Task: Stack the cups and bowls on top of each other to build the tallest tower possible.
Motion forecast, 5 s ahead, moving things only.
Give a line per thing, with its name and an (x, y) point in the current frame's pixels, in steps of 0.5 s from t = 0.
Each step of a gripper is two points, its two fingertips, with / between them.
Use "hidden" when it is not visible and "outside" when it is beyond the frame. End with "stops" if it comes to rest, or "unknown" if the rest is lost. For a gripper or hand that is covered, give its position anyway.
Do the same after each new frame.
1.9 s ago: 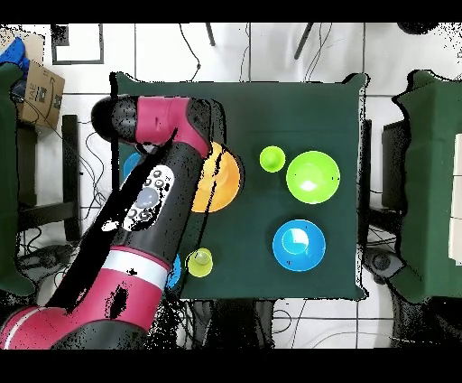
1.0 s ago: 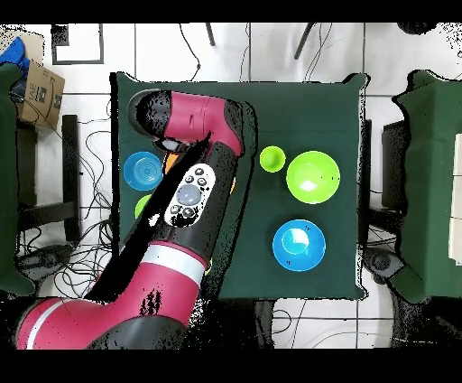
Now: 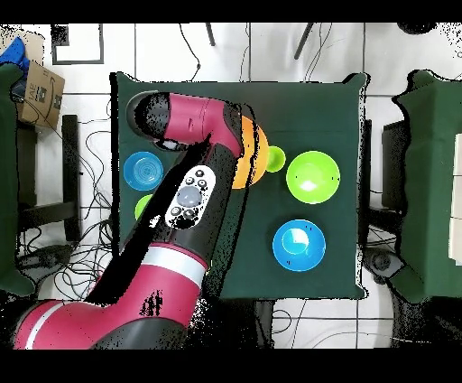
large orange bowl: (231, 152) (230, 152) (220, 160) (217, 166) (223, 173) (226, 179) (227, 182) (225, 186) (222, 189) (221, 189) (215, 191)
gripper: (207, 130)/(207, 130) (204, 133)/(204, 133) (195, 136)/(195, 136) (192, 141)/(192, 141) (198, 148)/(198, 148) (205, 153)/(205, 153) (204, 156)/(204, 156) (201, 161)/(201, 161) (200, 162)/(200, 162) (199, 162)/(199, 162) (194, 163)/(194, 163)

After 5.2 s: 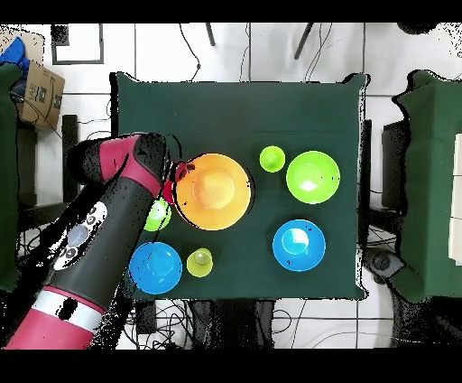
large orange bowl: (213, 191) (213, 191) (214, 191) (215, 189) (215, 187) (214, 186) (211, 189) (205, 190) (199, 188) stops
gripper: (192, 163)/(192, 163) (193, 166)/(193, 166) (193, 165)/(193, 165) (193, 165)/(193, 165) (192, 164)/(192, 164) (191, 163)/(191, 163) (191, 163)/(191, 163) (186, 161)/(186, 161) (179, 159)/(179, 159) stops

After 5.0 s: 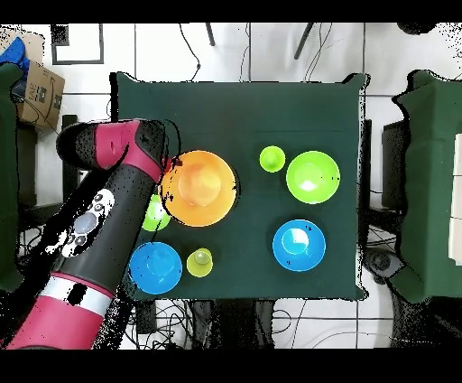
large orange bowl: (199, 188) (200, 188) (202, 187) (203, 188) (206, 186) (208, 186) (209, 185) (212, 185) (216, 186) (220, 186) (220, 186)
gripper: (180, 159)/(180, 159) (182, 159)/(182, 159) (183, 158)/(183, 158) (186, 158)/(186, 158) (189, 157)/(189, 157) (190, 156)/(190, 156) (192, 155)/(192, 155) (194, 157)/(194, 157) (197, 158)/(197, 158) stops

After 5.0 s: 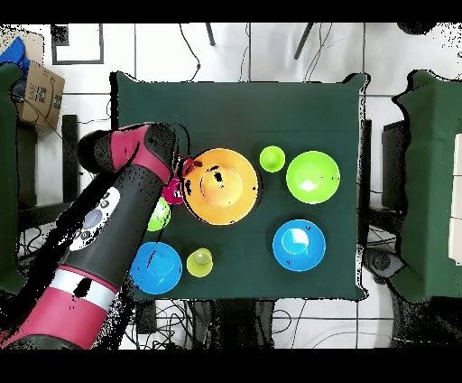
large orange bowl: (220, 186) (219, 187) (211, 186) (205, 183) (204, 183) (205, 185) (207, 188) (212, 190) stops
gripper: (200, 160)/(200, 160) (199, 159)/(199, 159) (192, 155)/(192, 155) (186, 152)/(186, 152) (185, 154)/(185, 154) (186, 155)/(186, 155) (188, 160)/(188, 160) (191, 164)/(191, 164) stops

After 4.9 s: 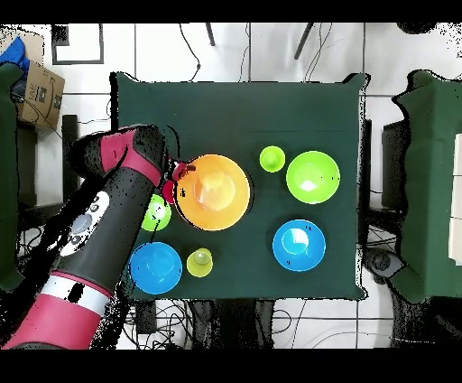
large orange bowl: (212, 192) (212, 194) (214, 197) (209, 199) (207, 196) (205, 195) (206, 197) (206, 198) (206, 197) (212, 210) (210, 208)
gripper: (193, 164)/(193, 164) (193, 165)/(193, 165) (195, 169)/(195, 169) (190, 171)/(190, 171) (184, 169)/(184, 169) (187, 165)/(188, 165) (185, 159)/(196, 166) (185, 159)/(196, 166) (183, 158)/(193, 166) (176, 165)/(187, 174) (174, 157)/(186, 169)

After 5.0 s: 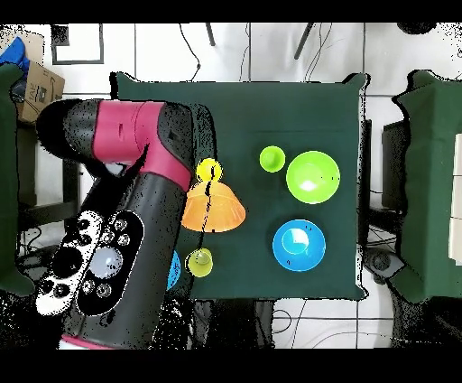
gripper: (174, 157)/(186, 169) (168, 154)/(180, 166) (171, 157)/(183, 168) (173, 150)/(186, 161) (178, 151)/(190, 161) (182, 155)/(194, 165) (186, 160)/(198, 170) (195, 161)/(207, 171) (202, 161)/(214, 171) (205, 163)/(217, 172) (206, 161)/(218, 170)

